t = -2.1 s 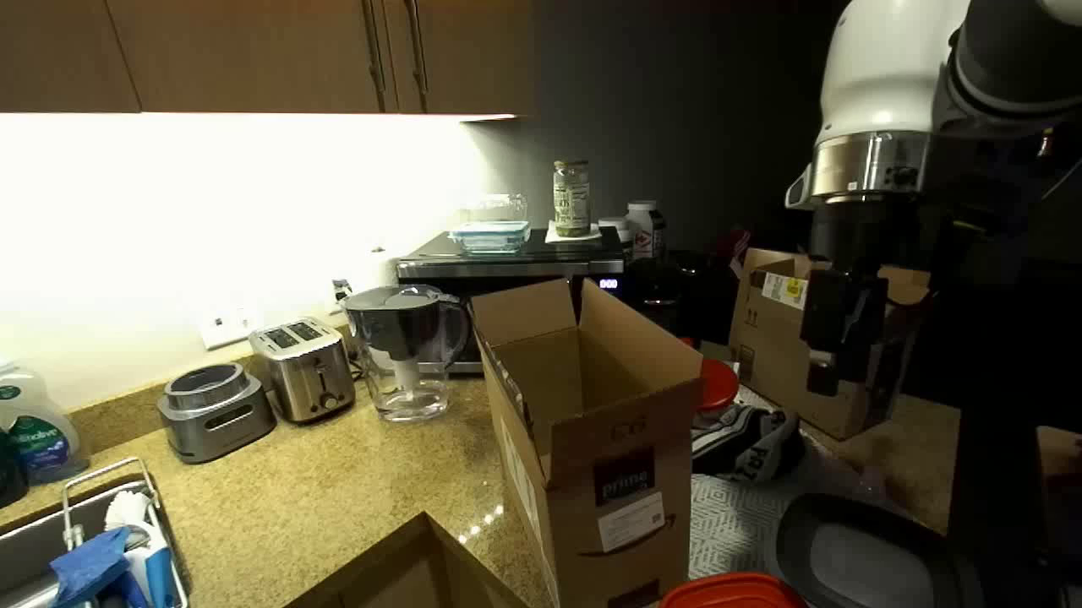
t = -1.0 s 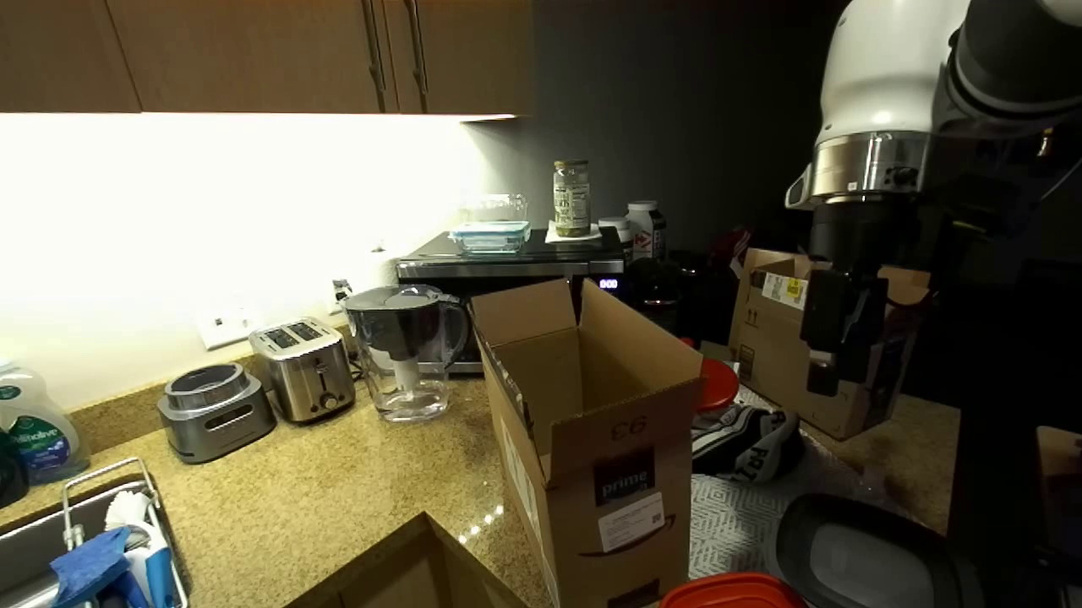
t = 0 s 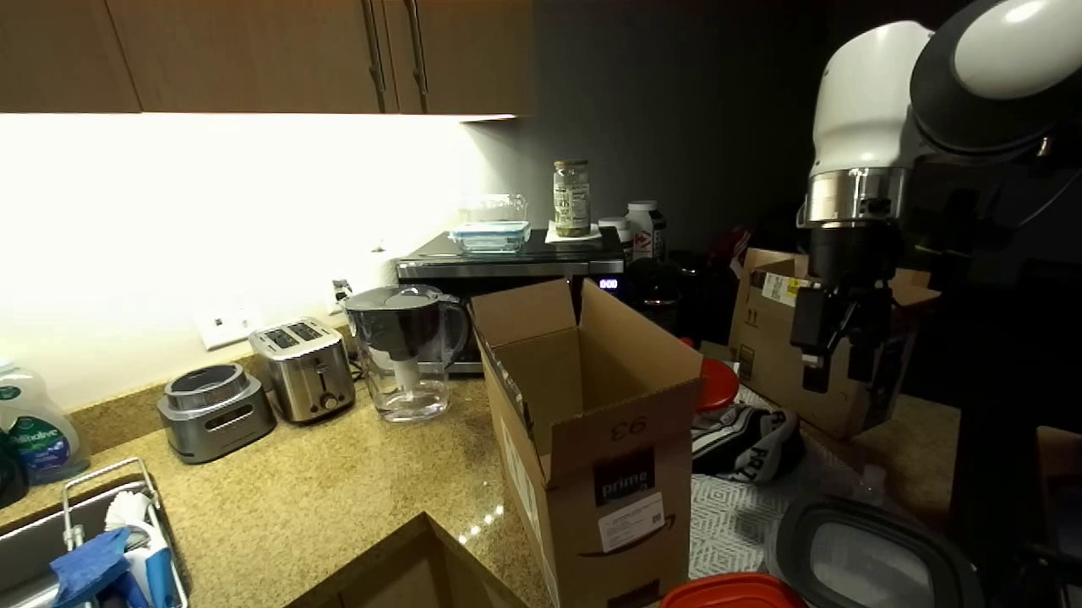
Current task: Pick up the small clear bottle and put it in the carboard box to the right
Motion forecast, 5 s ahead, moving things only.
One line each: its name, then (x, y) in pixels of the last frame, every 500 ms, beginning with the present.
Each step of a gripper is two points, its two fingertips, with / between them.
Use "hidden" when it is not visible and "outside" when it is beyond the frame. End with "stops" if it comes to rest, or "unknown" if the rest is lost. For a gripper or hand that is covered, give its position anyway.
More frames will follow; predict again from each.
small clear bottle: (867, 500) (867, 500) (867, 500) (867, 500) (867, 500) (867, 500) (867, 500) (867, 500) (867, 500) (851, 479) (824, 444)
robot gripper: (815, 388)/(861, 378) (832, 393)/(876, 380) (851, 420)/(881, 401) (830, 433)/(864, 409) (795, 437)/(840, 410) (816, 479)/(853, 444) (857, 500)/(886, 459) (860, 498)/(888, 460) (863, 492)/(882, 466) (850, 468)/(864, 450) (824, 432)/(839, 417)

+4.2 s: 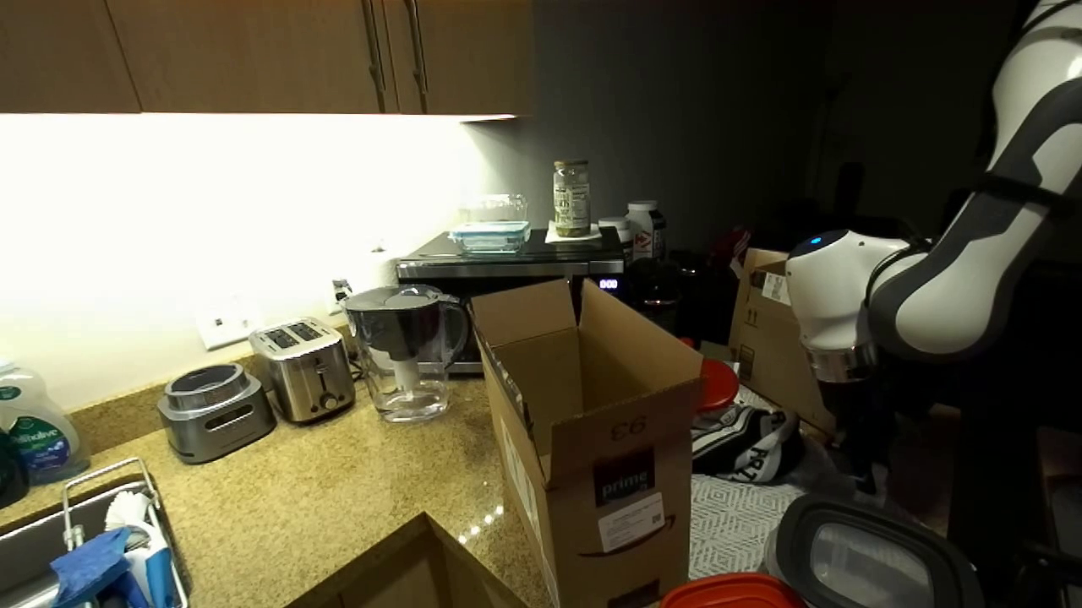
small clear bottle: (867, 500) (840, 465) (813, 430) (786, 393) (766, 339) (762, 300) (767, 275) (779, 257) (792, 239) (808, 233) hidden
robot gripper: (866, 490)/(879, 469) (840, 454)/(854, 437) (814, 417)/(828, 404) (788, 380)/(803, 370) (766, 330)/(782, 324) (761, 293)/(778, 289) (765, 266)/(784, 264) (776, 247)/(795, 246) (788, 228)/(807, 228) (802, 221)/(825, 222) (790, 220)/(836, 224)

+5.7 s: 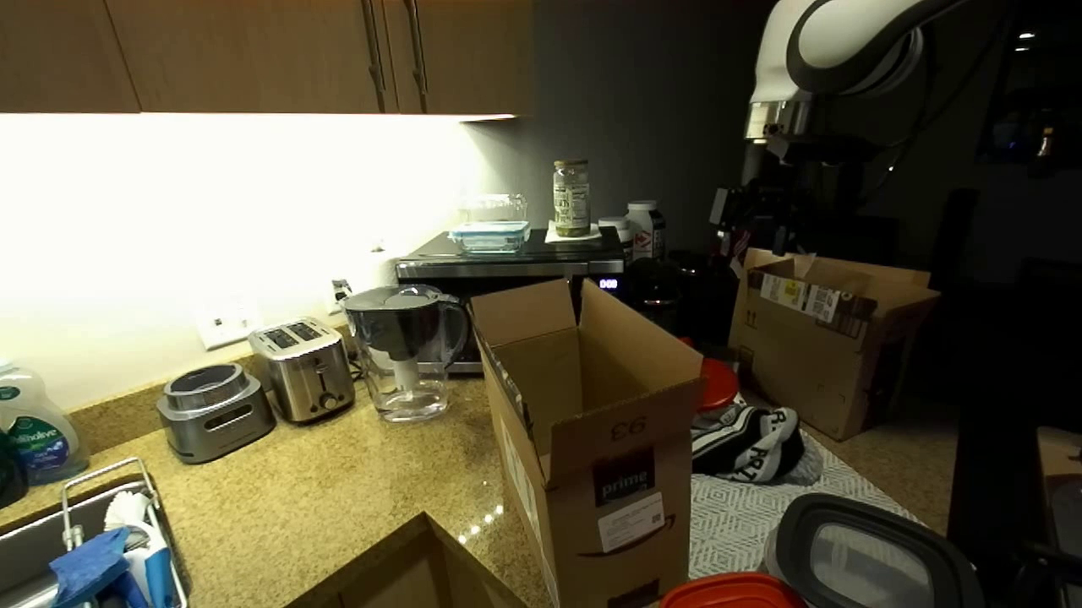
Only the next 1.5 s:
robot gripper: (720, 253)/(778, 255) (714, 293)/(769, 300) (744, 324)/(781, 308) (746, 323)/(779, 304)

